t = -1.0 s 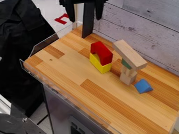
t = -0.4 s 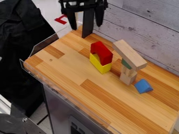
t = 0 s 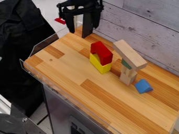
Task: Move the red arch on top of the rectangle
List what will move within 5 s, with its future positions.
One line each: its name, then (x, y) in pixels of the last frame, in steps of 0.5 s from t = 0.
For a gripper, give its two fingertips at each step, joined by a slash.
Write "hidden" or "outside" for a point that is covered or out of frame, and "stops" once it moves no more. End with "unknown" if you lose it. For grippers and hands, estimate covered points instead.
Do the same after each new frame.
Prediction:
red arch block: (102, 53) (102, 53) (102, 53) (102, 53) (102, 53) (102, 53) (101, 53) (101, 54) (98, 44) (94, 32) (100, 26)
black robot gripper: (72, 33)/(96, 28) (75, 38)/(96, 33) (78, 40)/(99, 35) (80, 41)/(100, 37) (81, 43)/(100, 37) (84, 45)/(103, 40) (87, 48)/(103, 43) (90, 50)/(104, 46) (87, 41)/(100, 37) (81, 29)/(95, 24) (86, 23)/(101, 17)

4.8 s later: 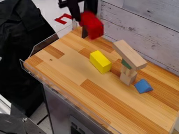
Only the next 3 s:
red arch block: (92, 25) (113, 27) (133, 30) (140, 33) (138, 38) (135, 43) (134, 46)
black robot gripper: (78, 22)/(93, 16) (98, 24)/(114, 18) (119, 26)/(135, 19) (126, 30)/(142, 23) (124, 34)/(140, 28) (122, 39)/(138, 34) (121, 41)/(137, 37)

